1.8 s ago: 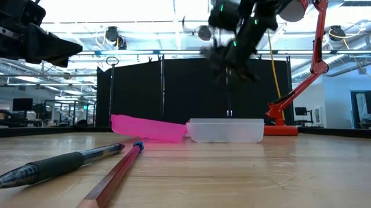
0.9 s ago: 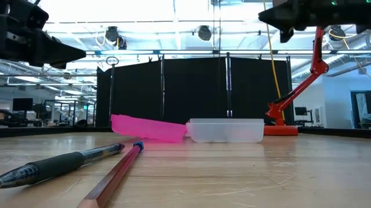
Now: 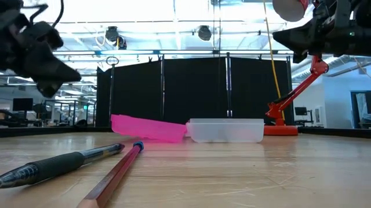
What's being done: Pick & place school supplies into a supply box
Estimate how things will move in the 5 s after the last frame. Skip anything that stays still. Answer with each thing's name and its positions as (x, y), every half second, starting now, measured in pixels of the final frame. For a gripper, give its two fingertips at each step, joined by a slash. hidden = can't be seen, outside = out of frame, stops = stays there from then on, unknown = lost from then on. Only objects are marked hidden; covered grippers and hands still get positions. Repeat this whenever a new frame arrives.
black pen: (61, 164) (61, 164) (61, 164) (61, 164) (61, 164) (61, 164) (67, 157) (103, 126) (174, 53) (205, 86) (201, 108)
robot's left gripper: (80, 76)/(79, 73) (103, 7)/(103, 2) (96, 10)/(102, 4) (97, 58)/(106, 54) (48, 117)/(87, 116) (36, 176)/(68, 182) (60, 197)/(64, 198) (106, 119)/(111, 118) (191, 49)/(194, 47) (217, 98)/(219, 97) (208, 122)/(211, 121)
robot's right gripper: (272, 42)/(272, 42) (278, 35)/(278, 35) (277, 41)/(277, 41) (277, 50)/(277, 50) (277, 47)/(277, 47) (277, 48)/(277, 48) (277, 50)/(277, 50) (277, 53)/(277, 53) (277, 54)/(277, 54) (278, 58)/(278, 58) (278, 58)/(278, 58)

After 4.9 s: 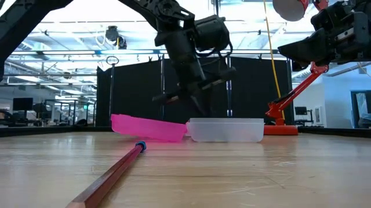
robot's left gripper: (208, 121)/(210, 120) (205, 124)/(215, 120) (187, 38)/(194, 33) (131, 14)/(131, 14) (102, 5)/(102, 5) (67, 0)/(67, 0) (71, 54)/(71, 54) (75, 54)/(75, 54) (89, 64)/(89, 64) (93, 58)/(92, 57) (97, 63)/(96, 62)
robot's right gripper: (278, 58)/(278, 58) (278, 58)/(278, 58) (278, 61)/(278, 61) (275, 72)/(275, 72) (275, 69)/(275, 69) (274, 58)/(274, 58) (274, 57)/(274, 57) (270, 72)/(270, 72) (238, 5)/(238, 5) outside (147, 107)/(151, 108)

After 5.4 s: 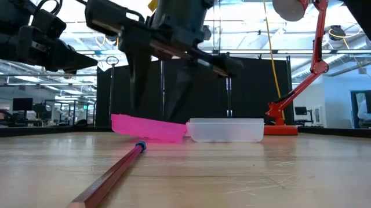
red pencil with blue cap: (109, 177) (109, 177) (108, 177) (216, 172) hidden hidden hidden hidden hidden hidden hidden
robot's left gripper: (97, 62)/(96, 62) (97, 62)/(96, 62) (97, 64)/(96, 63) (97, 66)/(95, 65) (97, 63)/(96, 62) (98, 57)/(97, 57) (99, 53)/(98, 53) (99, 53)/(98, 53) (98, 57)/(97, 57) (92, 36)/(92, 36) (98, 38)/(98, 38)
robot's right gripper: (132, 111)/(161, 119) (115, 149)/(150, 157) (155, 201)/(173, 201) (150, 182)/(152, 183) (163, 39)/(164, 39) (196, 89)/(197, 89) (207, 123)/(207, 123) (196, 119)/(210, 123) (199, 93)/(210, 97) (210, 40)/(210, 42) (260, 33)/(260, 33)

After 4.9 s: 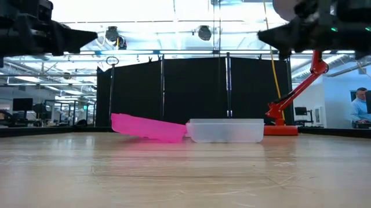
robot's left gripper: (96, 34)/(96, 34) (101, 53)/(101, 53) (93, 39)/(93, 39) (93, 54)/(93, 54) stops
robot's right gripper: (253, 31)/(253, 31) (276, 32)/(276, 32) (284, 31)/(283, 31) (280, 51)/(280, 51) stops

